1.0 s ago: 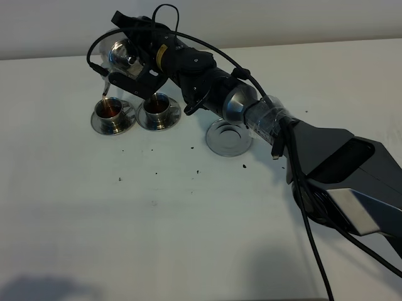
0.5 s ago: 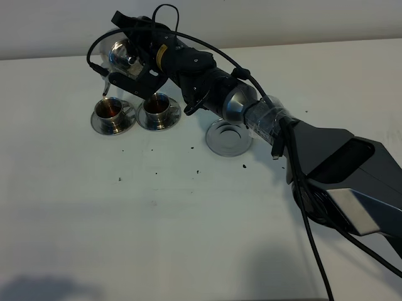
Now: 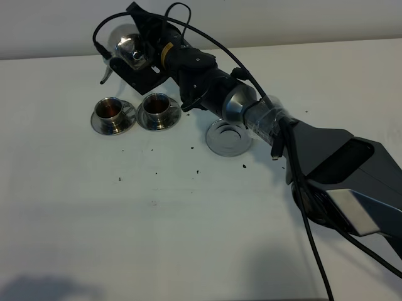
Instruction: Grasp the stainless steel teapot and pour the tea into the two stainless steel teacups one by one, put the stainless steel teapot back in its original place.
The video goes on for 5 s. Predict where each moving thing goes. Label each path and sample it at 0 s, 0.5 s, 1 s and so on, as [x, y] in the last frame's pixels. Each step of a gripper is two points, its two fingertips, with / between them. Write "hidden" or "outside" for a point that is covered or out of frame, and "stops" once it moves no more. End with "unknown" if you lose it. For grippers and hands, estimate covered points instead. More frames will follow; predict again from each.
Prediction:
stainless steel teapot: [131, 51] [143, 70] [155, 88] [149, 113] [137, 139] [151, 146] [189, 133] [223, 123] [225, 124] stops
black robot gripper: [157, 53]/[160, 47] [170, 76]/[173, 70] [182, 99]/[186, 93] [177, 126]/[181, 120] [167, 155]/[171, 149] [180, 163]/[185, 157] [217, 152]/[222, 147] [249, 143]/[254, 137] [251, 144]/[256, 139] stops

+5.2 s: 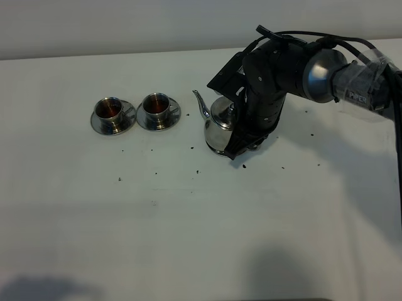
black robot gripper: [251, 147]/[256, 142] [253, 148]/[259, 141] [257, 150]/[277, 133] [272, 157]/[295, 134] [338, 212]/[353, 187] [398, 270]/[401, 245] outside outside outside outside outside

